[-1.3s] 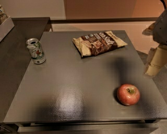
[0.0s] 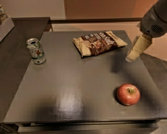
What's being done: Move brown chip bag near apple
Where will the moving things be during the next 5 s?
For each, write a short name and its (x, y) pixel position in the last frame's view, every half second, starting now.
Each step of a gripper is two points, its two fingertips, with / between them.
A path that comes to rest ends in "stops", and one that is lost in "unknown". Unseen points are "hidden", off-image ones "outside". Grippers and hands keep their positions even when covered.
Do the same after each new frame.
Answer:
brown chip bag: (98, 44) (98, 44) (98, 44) (98, 44) (98, 44) (98, 44) (97, 43) (97, 43) (100, 43) (102, 45) (101, 50)
robot gripper: (129, 60)/(138, 26) (123, 55)/(133, 25) (119, 52)/(129, 26) (115, 51)/(125, 28) (111, 52)/(120, 31) (108, 52)/(116, 32) (107, 51)/(114, 35) (108, 48)/(111, 39) (110, 45)/(112, 41) (112, 45)/(114, 41) (113, 47)/(115, 43)

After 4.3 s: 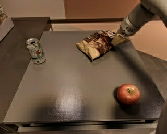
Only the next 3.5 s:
brown chip bag: (102, 43) (101, 48) (100, 53) (99, 58) (97, 64) (99, 67) (102, 69) (103, 71)
robot gripper: (112, 44)/(114, 40) (113, 46)/(115, 42) (112, 50)/(114, 46) (112, 56)/(114, 51) (111, 61)/(113, 56) (113, 65)/(115, 59) (116, 68)/(117, 62) (117, 70)/(119, 64)

